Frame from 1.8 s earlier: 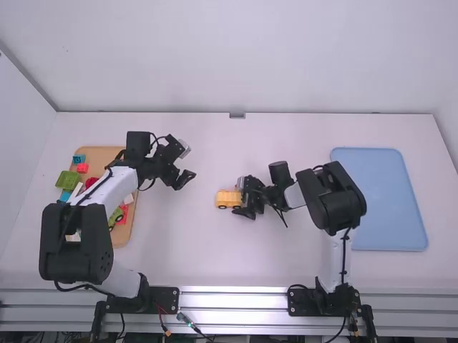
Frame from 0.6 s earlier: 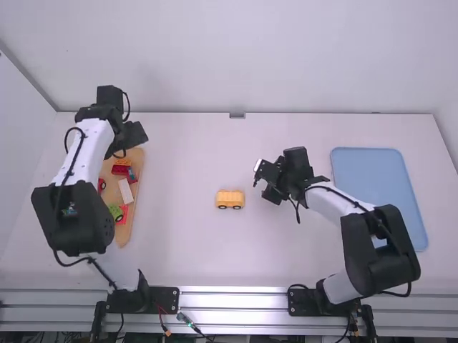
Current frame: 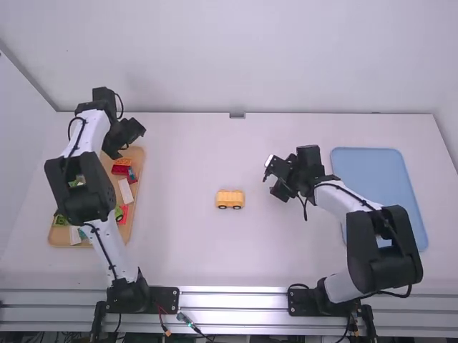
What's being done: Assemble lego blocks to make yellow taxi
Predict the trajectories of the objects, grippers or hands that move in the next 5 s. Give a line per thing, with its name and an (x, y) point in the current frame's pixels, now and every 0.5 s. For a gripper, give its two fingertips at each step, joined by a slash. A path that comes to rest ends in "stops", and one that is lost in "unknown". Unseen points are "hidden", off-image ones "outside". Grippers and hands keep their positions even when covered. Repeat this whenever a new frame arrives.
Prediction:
robot's left gripper: (121, 154)/(141, 136) (124, 160)/(135, 145) (122, 165)/(133, 150) (124, 166)/(133, 154) (122, 171)/(133, 158) (119, 173)/(130, 160) (121, 167)/(129, 155) (121, 178)/(130, 165) (114, 162)/(125, 146) (118, 163)/(131, 147) (120, 165)/(131, 152)

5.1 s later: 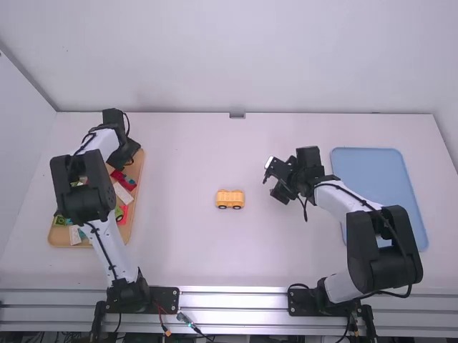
orange-yellow lego block: (124, 160) hidden hidden hidden hidden hidden (180, 141) (218, 163) (230, 166) stops
robot's left gripper: (120, 165)/(131, 152) (122, 168)/(131, 157) (124, 166)/(129, 160) (124, 165)/(129, 160) (121, 160)/(126, 155) (124, 150)/(130, 145) (177, 146)/(184, 146) (215, 165)/(218, 170) (230, 167)/(231, 175) (234, 167)/(234, 175) (235, 168)/(235, 175)
robot's right gripper: (271, 190)/(284, 165) (271, 191)/(284, 166) (271, 191)/(284, 167) (271, 190)/(284, 166) (271, 189)/(283, 165) (265, 179)/(281, 155) (248, 168)/(262, 144) (247, 178)/(248, 149) (243, 182)/(238, 160) (239, 177)/(236, 161) (234, 173)/(232, 164)

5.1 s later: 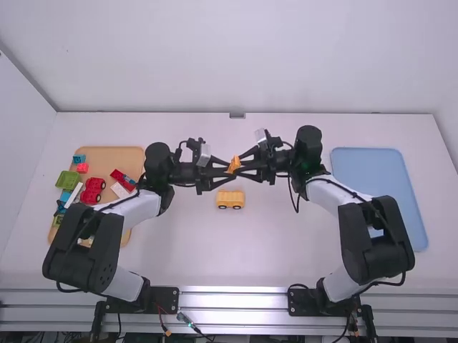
orange-yellow lego block: (233, 165) (234, 161) (245, 161) hidden hidden hidden hidden hidden hidden hidden hidden
robot's left gripper: (234, 167)/(235, 175) (233, 160)/(236, 185) (213, 157)/(230, 171) (202, 156)/(216, 177) (179, 163)/(184, 193) (166, 166)/(175, 194) (162, 169)/(173, 195) (140, 173)/(155, 197) stops
robot's right gripper: (234, 172)/(233, 163) (233, 165)/(233, 158) (241, 160)/(246, 157) (262, 179)/(266, 172) (249, 186)/(250, 179) (223, 186)/(222, 178) (215, 182)/(214, 175) (198, 194)/(197, 186) (197, 202)/(195, 195) (196, 200)/(196, 193) (196, 202)/(196, 190)

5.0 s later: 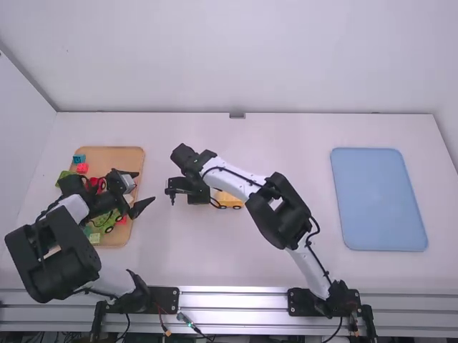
robot's left gripper: (140, 174)/(155, 197) (139, 173)/(154, 197) (147, 166)/(161, 191) (194, 171)/(198, 200) (194, 170)/(199, 198) (199, 180)/(199, 206) (200, 180)/(200, 206) (200, 180)/(201, 206) (209, 186)/(209, 207) (202, 188)/(203, 206) (203, 191)/(203, 206)
robot's right gripper: (196, 202)/(196, 190) (197, 207)/(196, 181) (219, 173)/(221, 146) (233, 187)/(238, 161) (239, 190)/(244, 162) (237, 200)/(239, 171) (232, 208)/(234, 182) (228, 210)/(231, 188) (231, 205)/(233, 189) stops

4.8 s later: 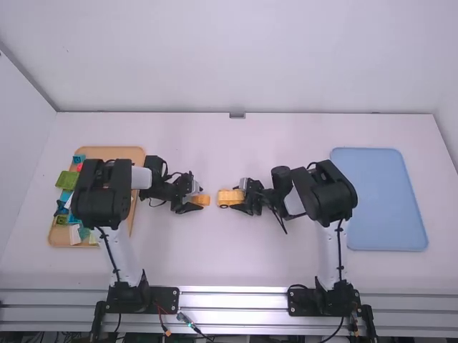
orange-yellow lego block: (201, 199) (201, 198) (201, 198) (201, 197) (202, 197) (201, 192) (201, 186) (208, 183) (221, 187) (227, 190) (227, 190)
robot's left gripper: (203, 190)/(203, 208) (203, 192)/(203, 205) (203, 193)/(203, 202) (204, 192)/(204, 201) (203, 193)/(204, 202) (203, 194)/(204, 201) (202, 185)/(203, 192) (208, 178)/(209, 185) (226, 184)/(226, 192) stops

